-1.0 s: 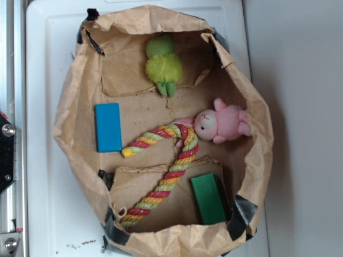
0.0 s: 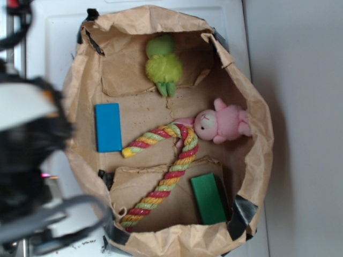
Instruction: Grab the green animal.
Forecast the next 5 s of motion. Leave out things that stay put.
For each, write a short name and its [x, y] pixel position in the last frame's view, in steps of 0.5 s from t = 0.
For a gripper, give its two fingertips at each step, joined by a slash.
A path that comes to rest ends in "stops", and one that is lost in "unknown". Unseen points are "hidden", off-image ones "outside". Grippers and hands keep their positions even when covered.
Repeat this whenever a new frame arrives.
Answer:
black robot gripper: [35, 174]/[5, 123] [78, 162]/[45, 110] [121, 151]/[84, 96] [164, 139]/[123, 83] [176, 135]/[134, 78] [181, 131]/[139, 76] [203, 116]/[160, 71] [219, 104]/[172, 68] [214, 94]/[161, 67] [204, 84]/[144, 67] [197, 77]/[136, 65]

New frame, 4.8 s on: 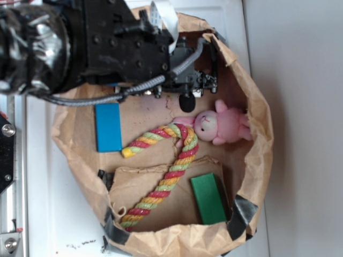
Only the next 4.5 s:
black robot gripper: [197, 78]/[134, 67] [197, 76]/[139, 63] [196, 74]/[144, 59] [194, 72]/[148, 57] [186, 71]/[154, 59] [179, 70]/[157, 62] [183, 74]/[162, 64] [180, 88]/[163, 72] [166, 115]/[153, 96] [142, 139]/[131, 118]

